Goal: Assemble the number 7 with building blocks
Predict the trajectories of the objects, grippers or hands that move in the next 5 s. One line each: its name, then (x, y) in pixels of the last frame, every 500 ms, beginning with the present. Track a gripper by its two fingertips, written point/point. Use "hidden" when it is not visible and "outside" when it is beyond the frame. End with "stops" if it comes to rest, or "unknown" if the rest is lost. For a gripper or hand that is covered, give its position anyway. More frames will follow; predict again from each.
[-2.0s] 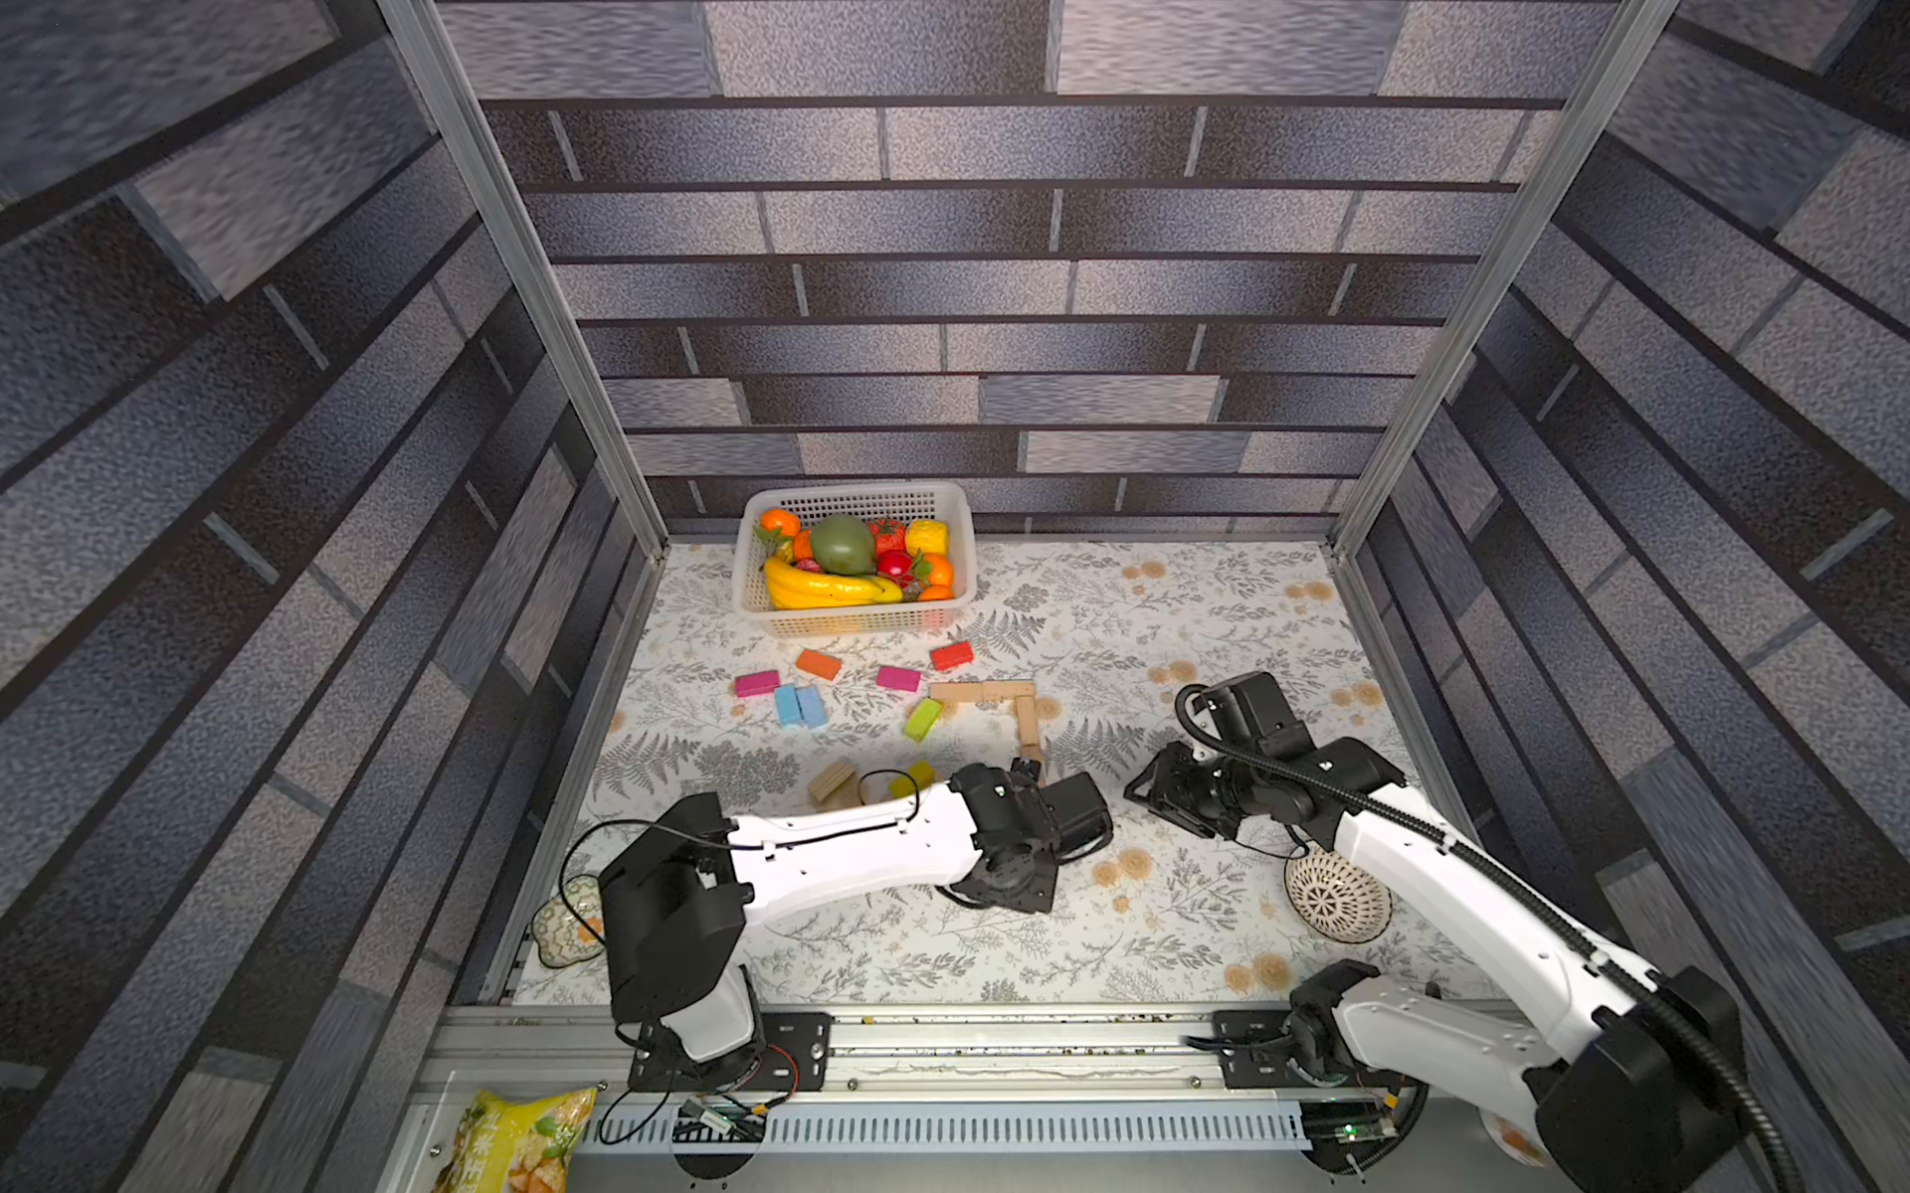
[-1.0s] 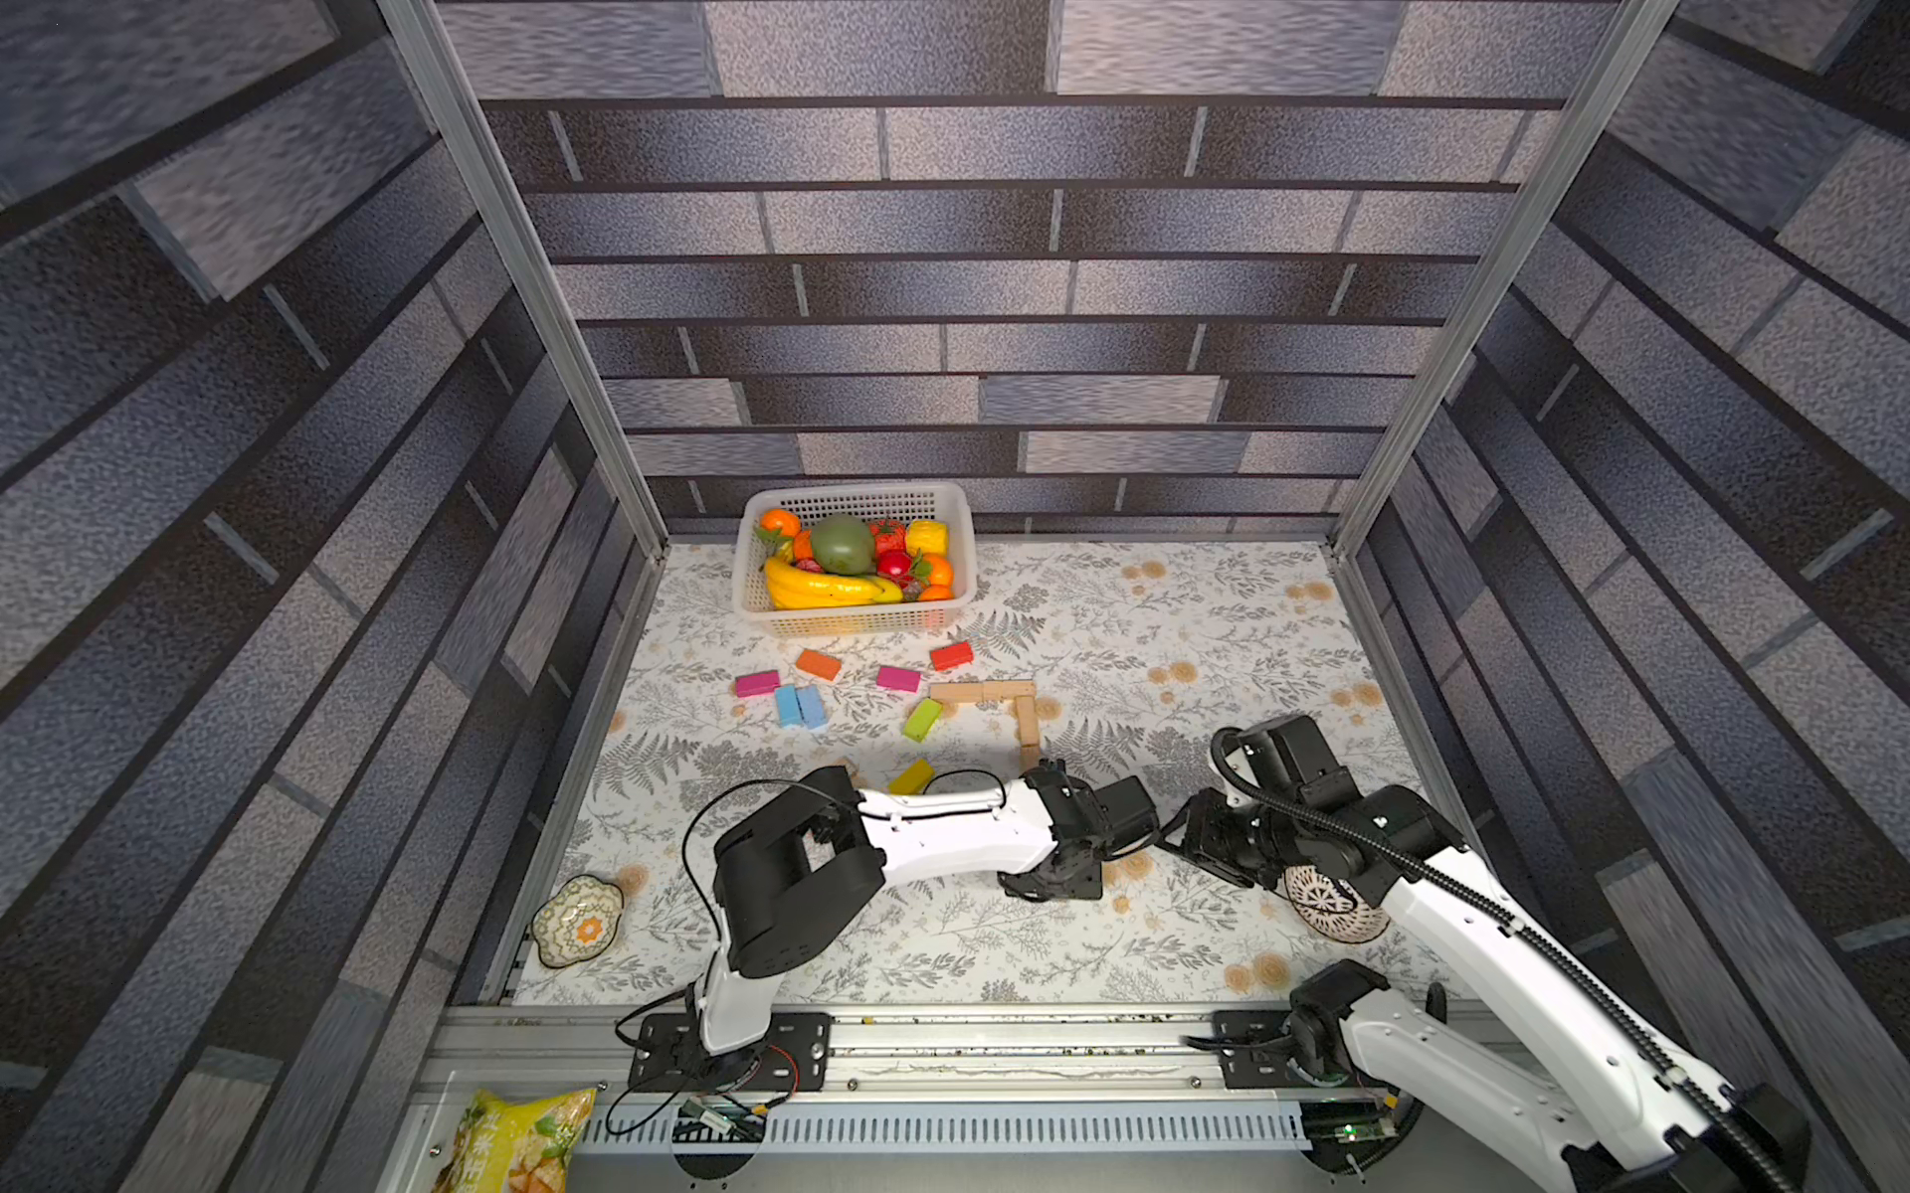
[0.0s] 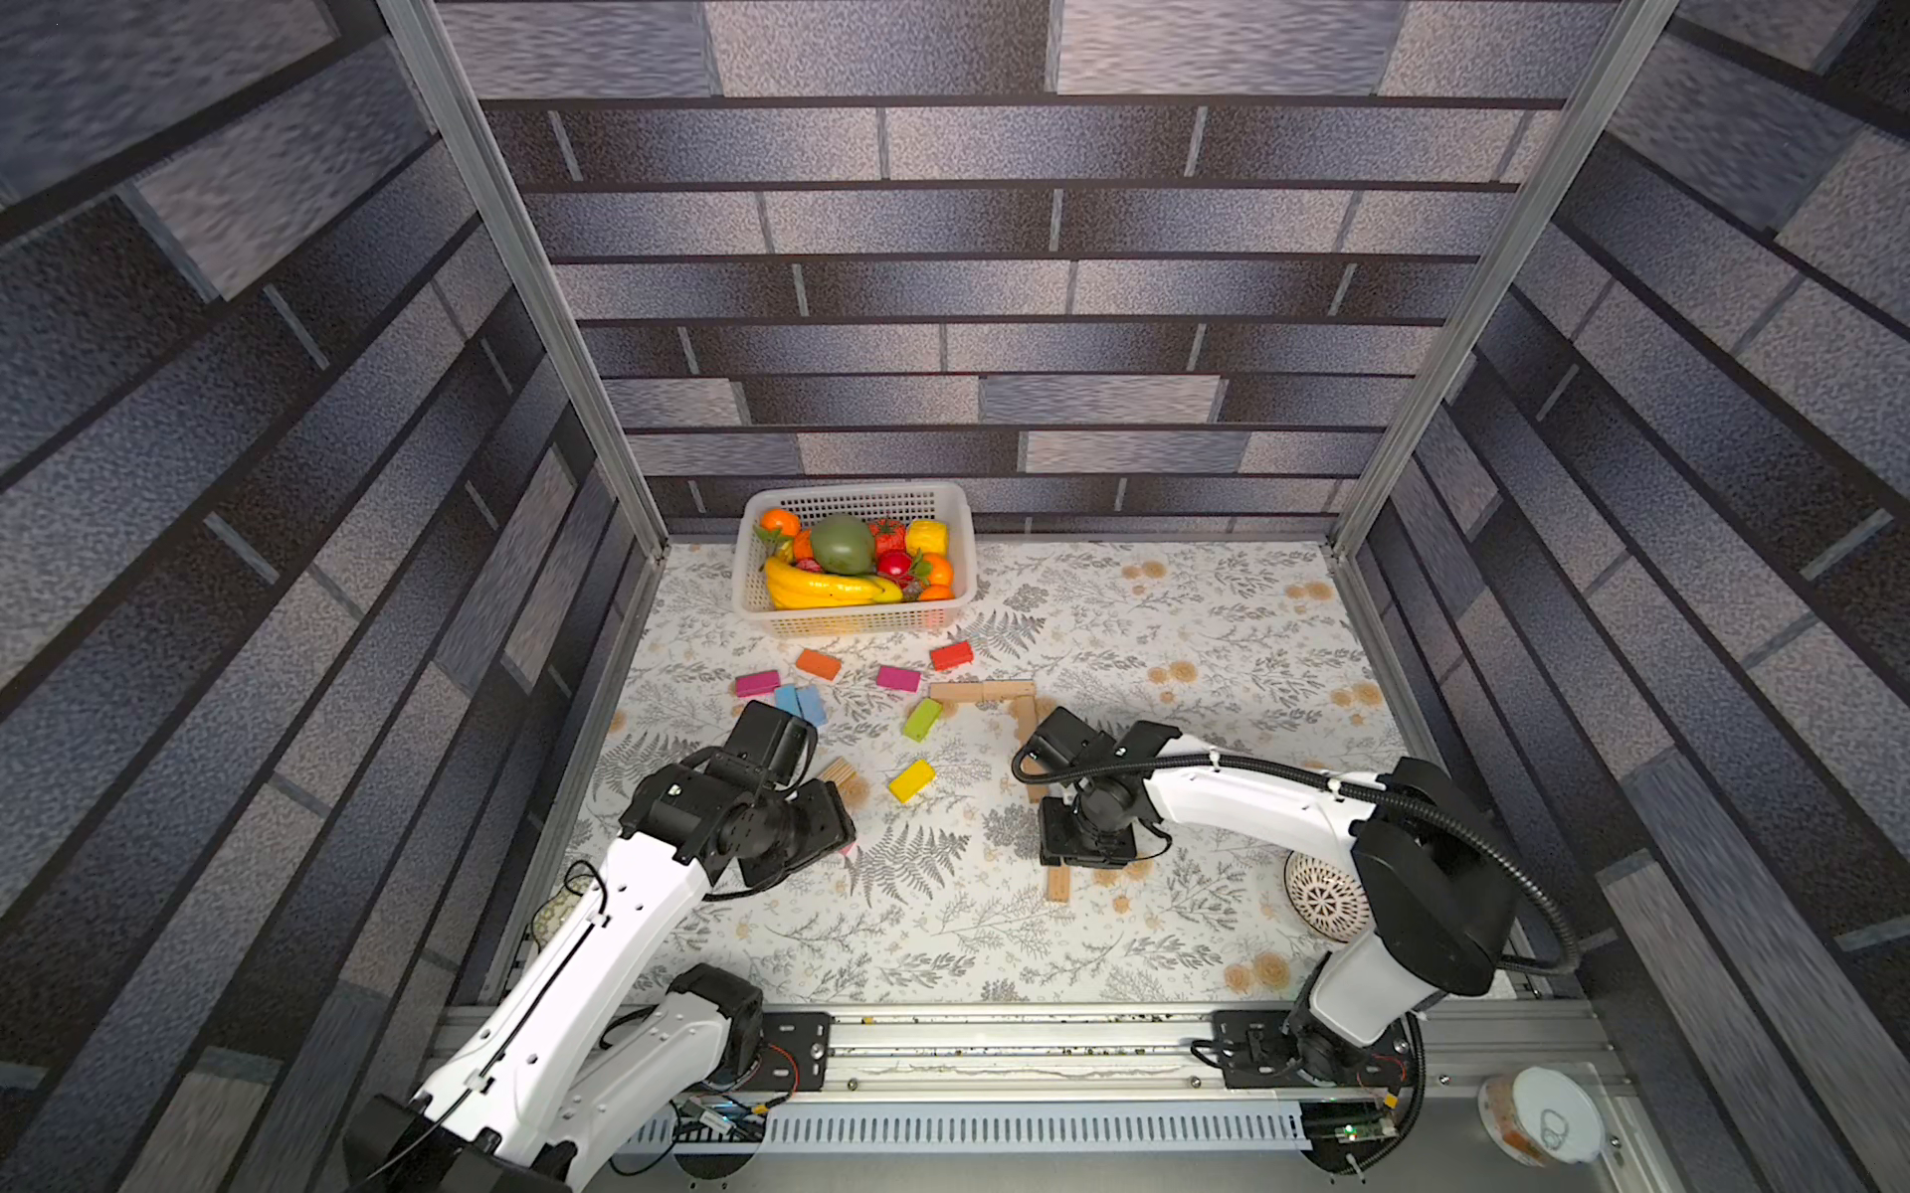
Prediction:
long wooden block: (1059, 868) (1051, 860) (1043, 852) (1041, 844) (1047, 837) stops
robot's right gripper: (1041, 862)/(1080, 864) (1038, 880)/(1067, 881) (1028, 862)/(1046, 860) (1035, 856)/(1053, 854) (1037, 846)/(1055, 844) (1032, 828)/(1072, 828) (1059, 899)/(1061, 901) (1031, 886)/(1032, 887) (1035, 881)/(1036, 882) (1037, 871)/(1038, 873) (1038, 863)/(1039, 865)

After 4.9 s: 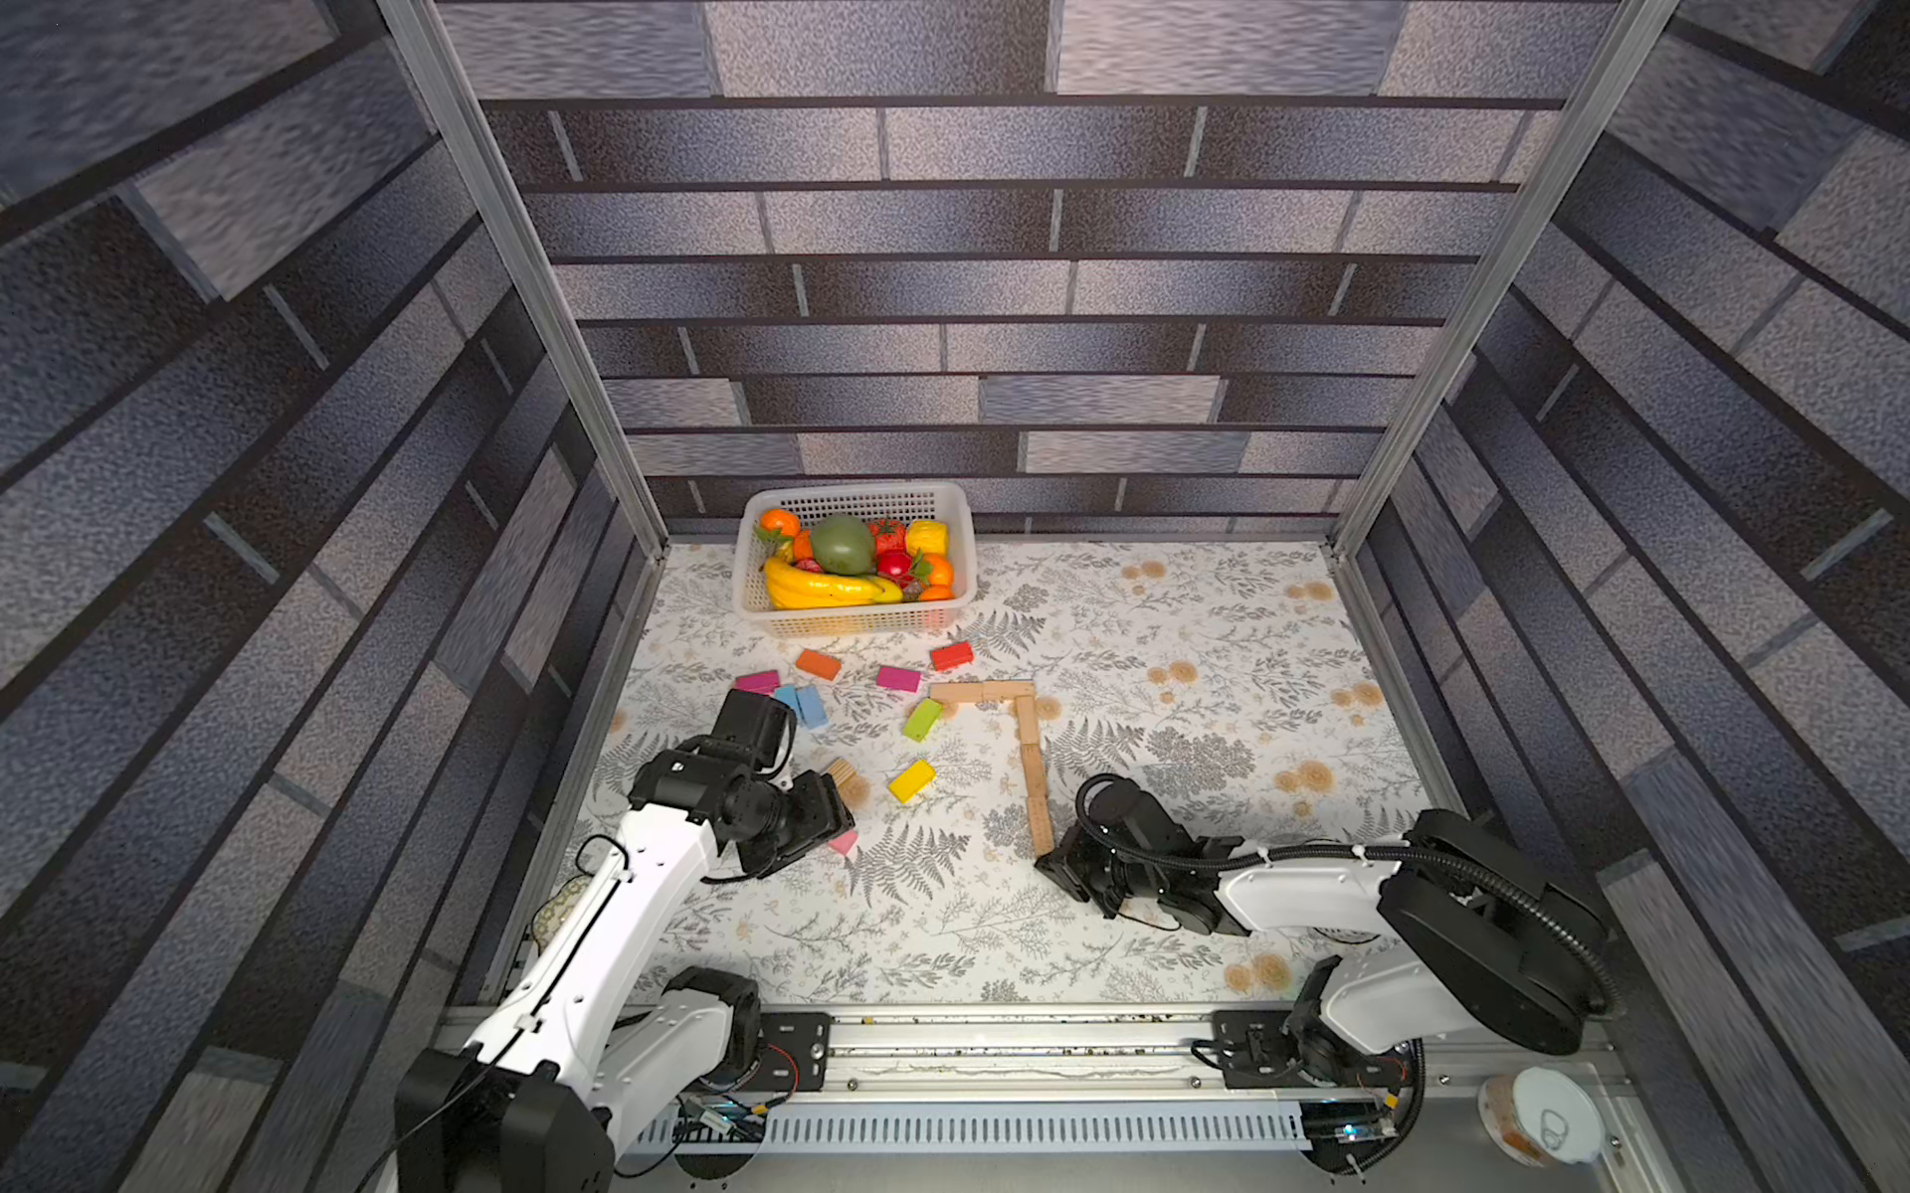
yellow block: (910, 781) (910, 781) (910, 781) (910, 781) (910, 782) (907, 787) (895, 788) hidden (1125, 802) stops
robot's left gripper: (806, 850)/(852, 823) (804, 851)/(851, 823) (814, 794)/(873, 774) (873, 770)/(927, 789) (895, 767)/(937, 790) (901, 782)/(925, 796) (886, 790)/(904, 799) (994, 704)/(1013, 717) (1113, 785)/(1128, 800) (1110, 784)/(1142, 813) (941, 657)/(990, 665)
robot's right gripper: (1039, 864)/(1040, 865) (1042, 856)/(1043, 858) (1050, 803)/(1078, 819) (1069, 787)/(1099, 803) (1089, 788)/(1118, 806) (1108, 797)/(1137, 817) (1109, 797)/(1139, 818) (1168, 772)/(1199, 795) (1222, 744)/(1252, 767) (1232, 755)/(1262, 778) (1156, 784)/(1192, 804)

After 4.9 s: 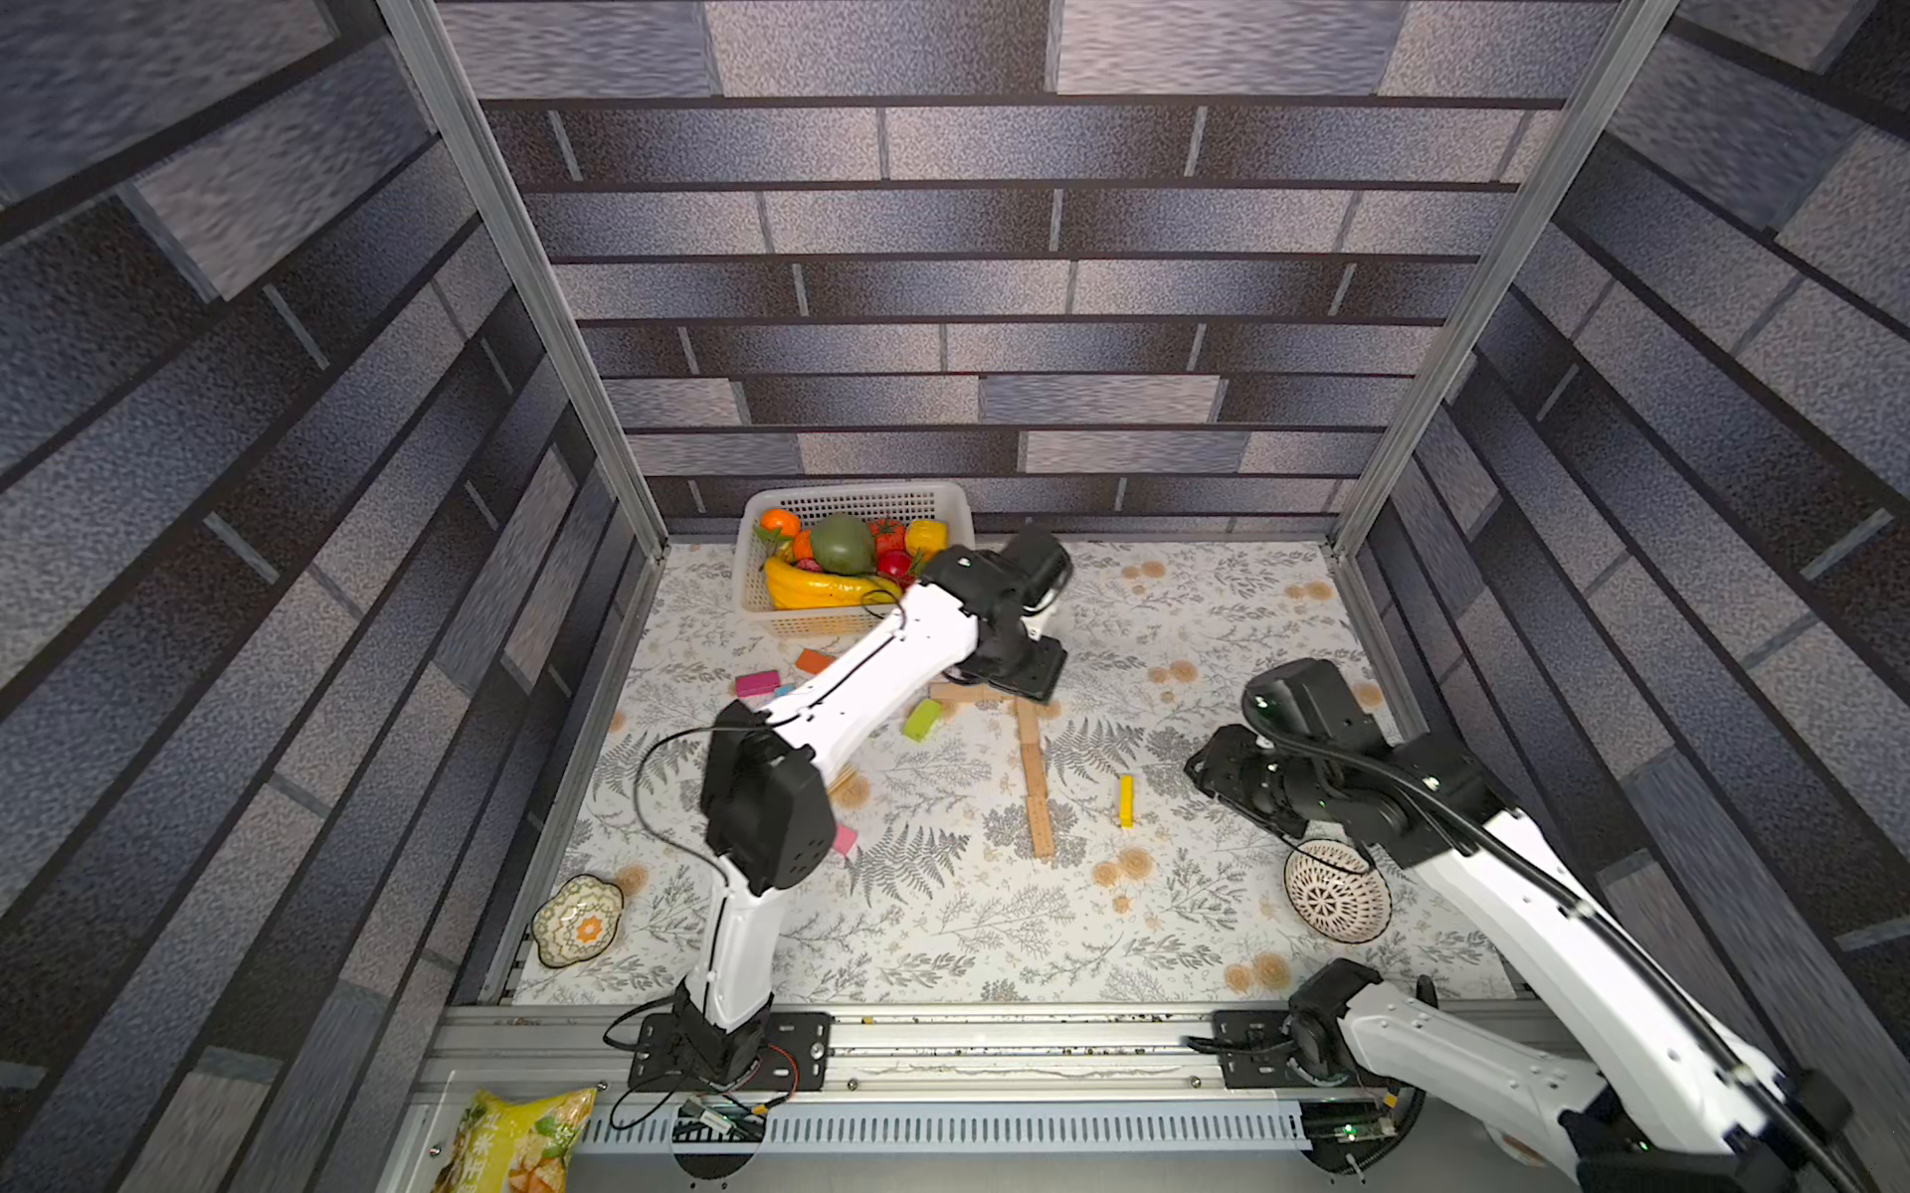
yellow block: (1125, 799) (1135, 804) (1144, 808) (1146, 807) (1114, 784) (1082, 762) (1083, 758) (1083, 758) (1083, 758) (1092, 732) (1085, 697)
robot's left gripper: (1005, 679)/(1051, 695) (823, 769)/(877, 765) (809, 786)/(862, 779) (818, 787)/(871, 778) (828, 790)/(881, 783) (829, 795)/(882, 787) (832, 797)/(885, 788) (822, 801)/(875, 790) (811, 807)/(863, 795) stops
robot's right gripper: (1186, 765)/(1223, 788) (1108, 803)/(1141, 813) (1105, 799)/(1134, 806) (1149, 820)/(1162, 824) (1096, 789)/(1106, 796) (1079, 763)/(1105, 787) (1098, 700)/(1135, 715) (1078, 735)/(1114, 755) (1076, 750)/(1106, 769) (1083, 747)/(1100, 758) (1083, 670)/(1090, 688)

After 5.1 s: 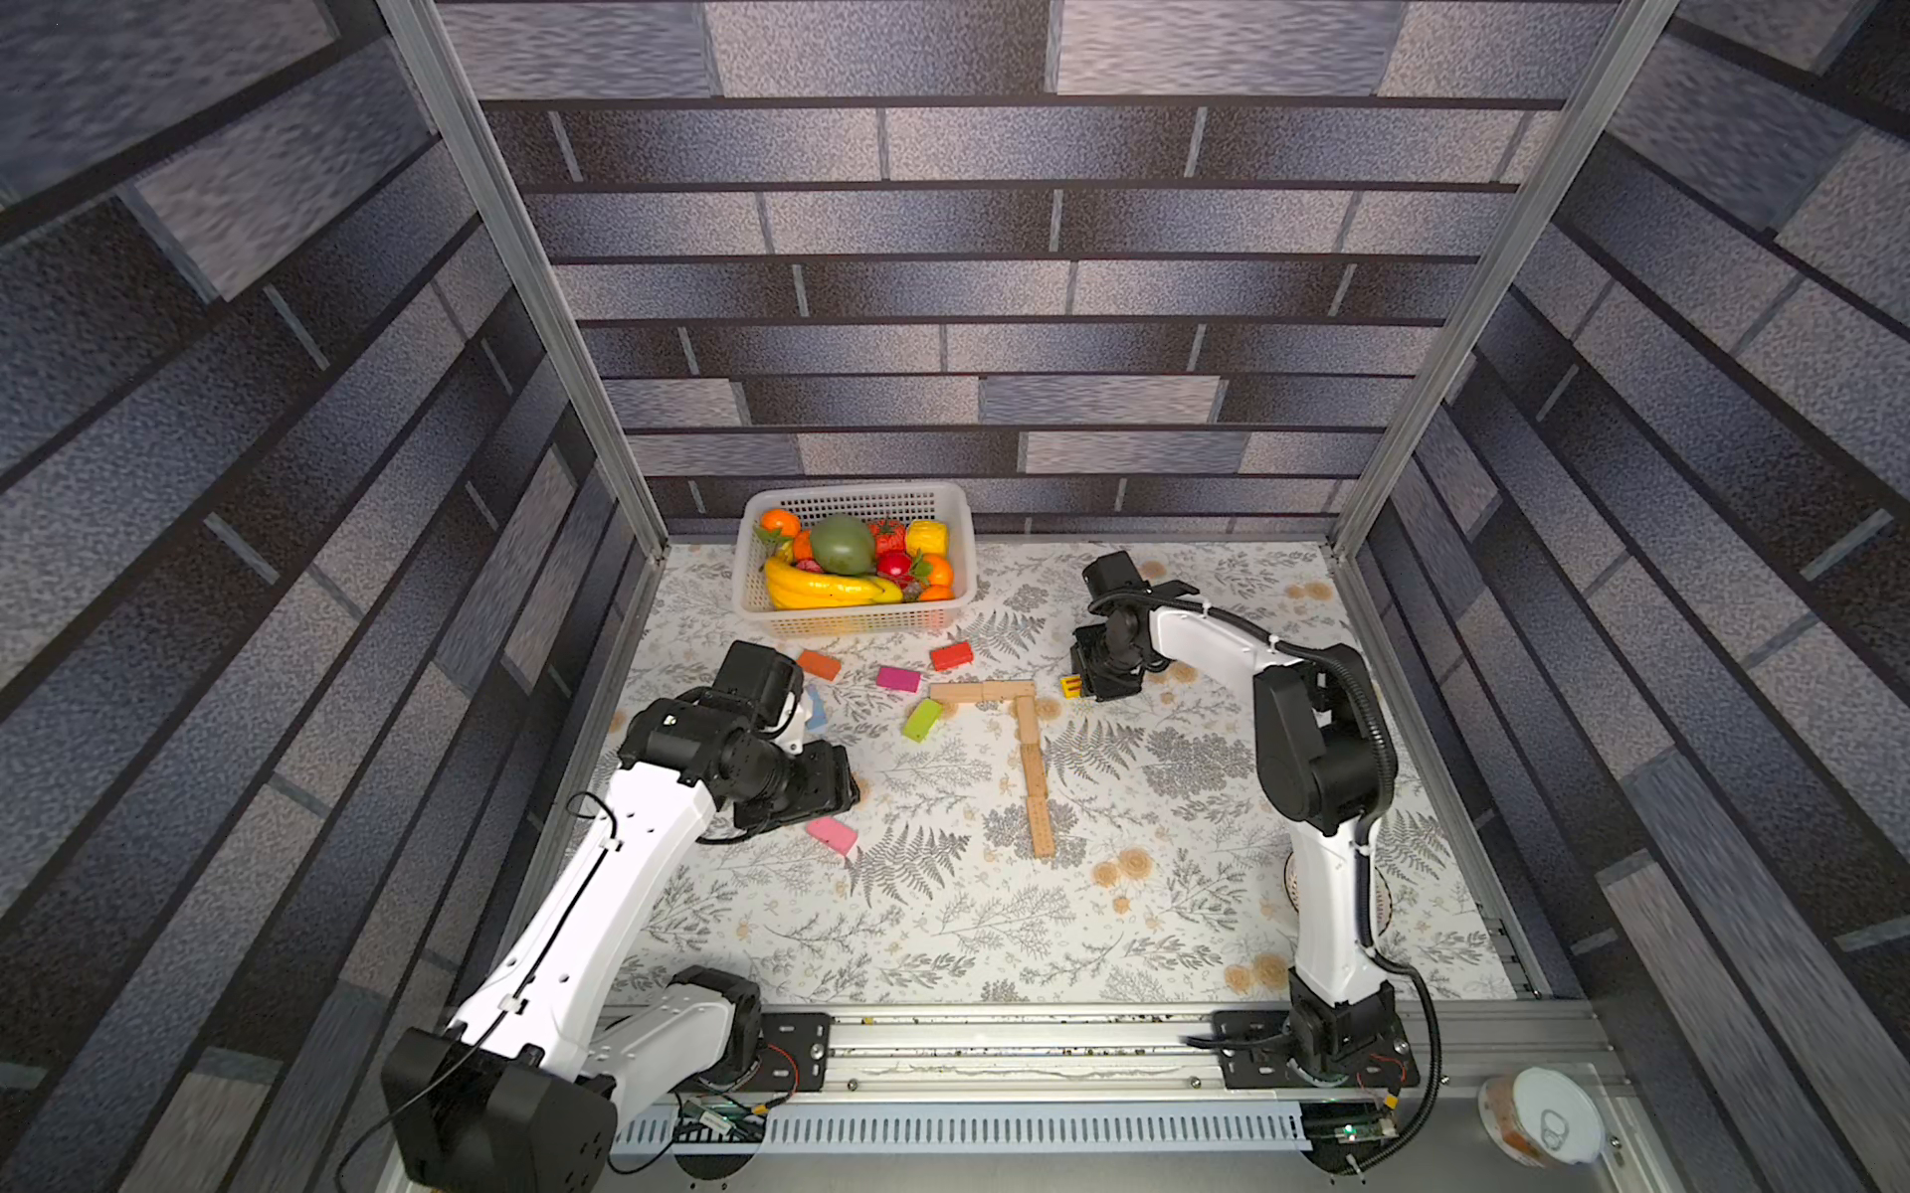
lime green block: (922, 719) (922, 719) (922, 719) (922, 719) (922, 719) (922, 719) (922, 719) (922, 723) (915, 779) (1063, 729) (1125, 698)
robot's left gripper: (804, 811)/(857, 797) (807, 812)/(859, 797) (807, 812)/(859, 798) (807, 812)/(859, 798) (758, 809)/(830, 773) (739, 816)/(813, 772) (743, 831)/(819, 788) (749, 838)/(825, 798) (753, 850)/(828, 810) (758, 841)/(832, 800) (766, 840)/(836, 795)
robot's right gripper: (1076, 676)/(1082, 693) (1071, 679)/(1074, 696) (1068, 670)/(1072, 696) (1066, 671)/(1075, 703) (967, 640)/(1003, 667) (912, 703)/(952, 726) (911, 718)/(949, 740) (906, 717)/(935, 735) (899, 767)/(919, 776) (1032, 698)/(1052, 714) (1119, 693)/(1130, 713)

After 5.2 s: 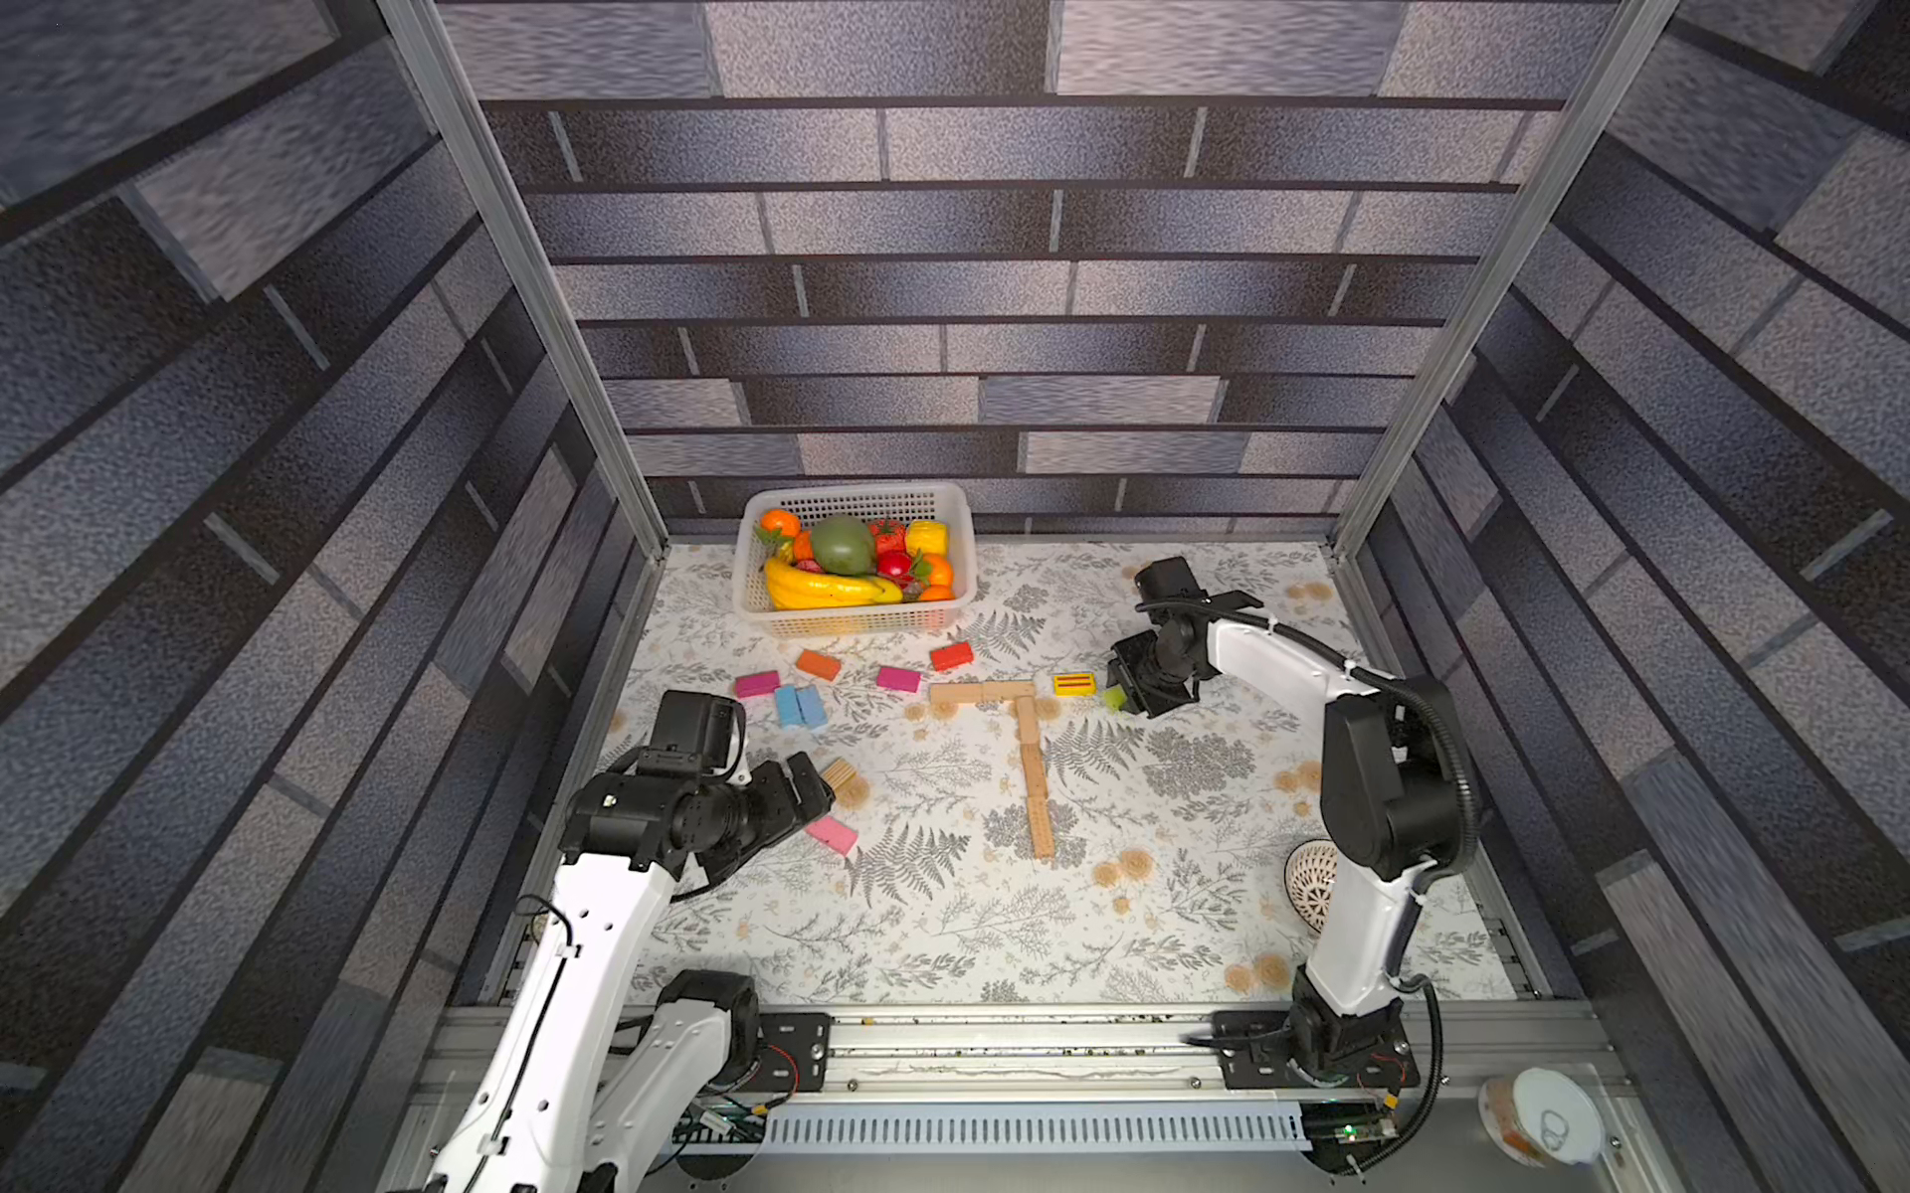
robot's right gripper: (1109, 687)/(1119, 707) (1109, 671)/(1116, 690) (1111, 670)/(1117, 689) (1110, 670)/(1114, 690) (1102, 666)/(1105, 686) (1101, 667)/(1104, 686) (1102, 669)/(1105, 688) (1101, 672)/(1104, 691) (1099, 673)/(1102, 695) (1097, 657)/(1105, 706) (1130, 606)/(1157, 655)

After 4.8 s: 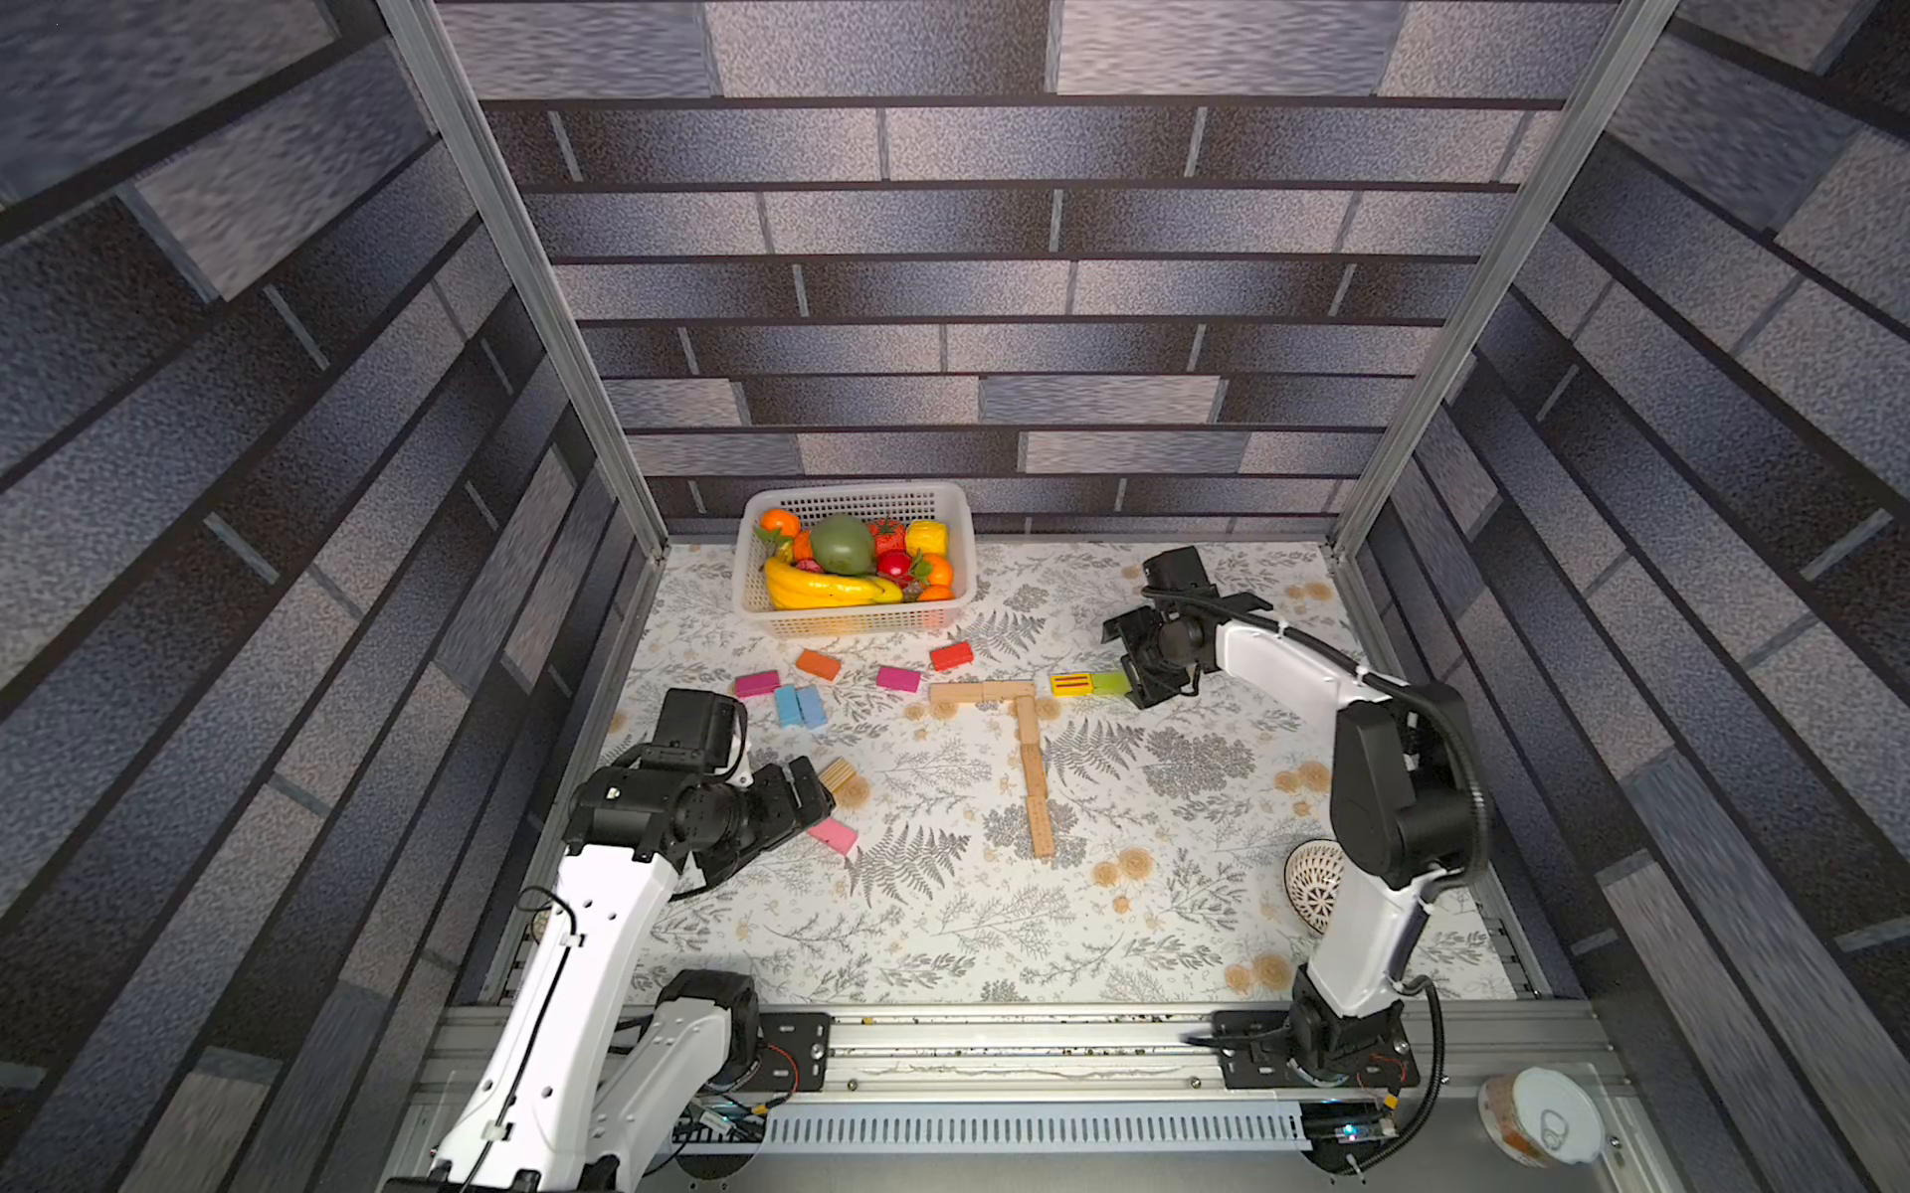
robot's left gripper: (760, 847)/(832, 803) (764, 832)/(833, 785) (776, 787)/(838, 735) (765, 802)/(825, 746) (771, 806)/(833, 751) (772, 814)/(836, 762) (770, 815)/(836, 764) (769, 817)/(835, 767) (771, 815)/(837, 765) (796, 774)/(855, 731) (900, 662)/(958, 666)
robot's right gripper: (1108, 641)/(1129, 691) (1093, 653)/(1133, 689) (986, 633)/(1022, 664) (944, 622)/(963, 653) (948, 637)/(965, 668) (951, 635)/(966, 663) (958, 640)/(970, 667) (958, 634)/(967, 657) (980, 644)/(985, 657) (994, 604)/(1002, 627) (1038, 497)/(1047, 529)

